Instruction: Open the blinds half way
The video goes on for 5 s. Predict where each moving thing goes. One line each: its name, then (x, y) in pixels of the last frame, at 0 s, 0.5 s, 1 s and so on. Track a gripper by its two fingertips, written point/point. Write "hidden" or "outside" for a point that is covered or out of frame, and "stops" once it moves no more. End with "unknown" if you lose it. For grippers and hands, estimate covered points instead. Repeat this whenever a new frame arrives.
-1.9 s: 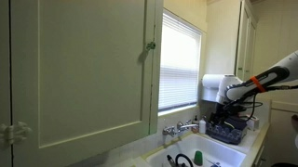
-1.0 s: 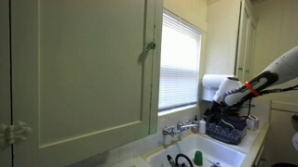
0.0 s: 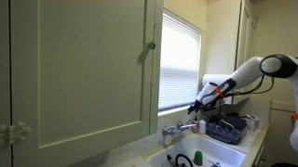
gripper: (195, 112)/(189, 114) (188, 111)/(184, 112) (185, 112)/(184, 112) (184, 110)/(184, 110) (182, 110)/(182, 110) (180, 110)/(180, 110) (179, 111)/(179, 111) (178, 111)/(178, 111) (178, 109)/(178, 109) (177, 109)/(177, 109) (176, 107)/(176, 107)

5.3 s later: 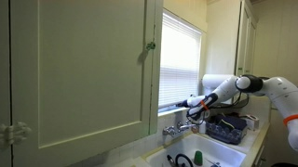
gripper: (176, 106)/(176, 106) (176, 106)/(176, 106) (176, 101)/(175, 101) (174, 97)/(174, 97) (174, 104)/(174, 104) (178, 110)/(178, 110) (179, 111)/(179, 111) (177, 111)/(177, 112) (175, 111)/(175, 111) (173, 107)/(173, 107) (172, 107)/(172, 107)

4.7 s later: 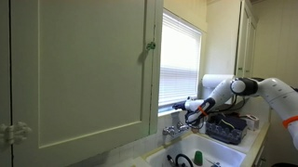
white window blinds: (179, 62) (179, 62) (179, 62) (179, 61) (180, 60) (180, 58) (180, 56) (180, 54) (180, 53) stops
gripper: (173, 107)/(172, 107) (172, 107)/(172, 107) (171, 108)/(170, 108) (170, 106)/(170, 106) (170, 102)/(170, 102) (171, 98)/(171, 98) (171, 95)/(171, 95) (172, 92)/(171, 92) (172, 88)/(172, 88) (172, 86)/(172, 86) (172, 82)/(171, 82)

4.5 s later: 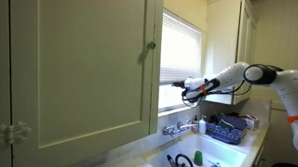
gripper: (172, 86)/(172, 86) (171, 82)/(171, 82) (171, 79)/(171, 79) (170, 84)/(170, 84) (170, 85)/(170, 85) (169, 88)/(169, 88) (168, 89)/(168, 89) (168, 89)/(168, 89) (168, 88)/(168, 88) (167, 85)/(167, 85) (167, 83)/(167, 83)

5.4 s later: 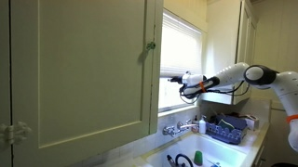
gripper: (168, 80)/(168, 80) (169, 76)/(169, 76) (169, 71)/(169, 71) (169, 69)/(169, 69) (168, 69)/(168, 69) (168, 70)/(168, 70) (168, 70)/(168, 70) (169, 77)/(169, 77) (179, 88)/(177, 87) (197, 87)/(192, 87) (209, 88)/(203, 88)

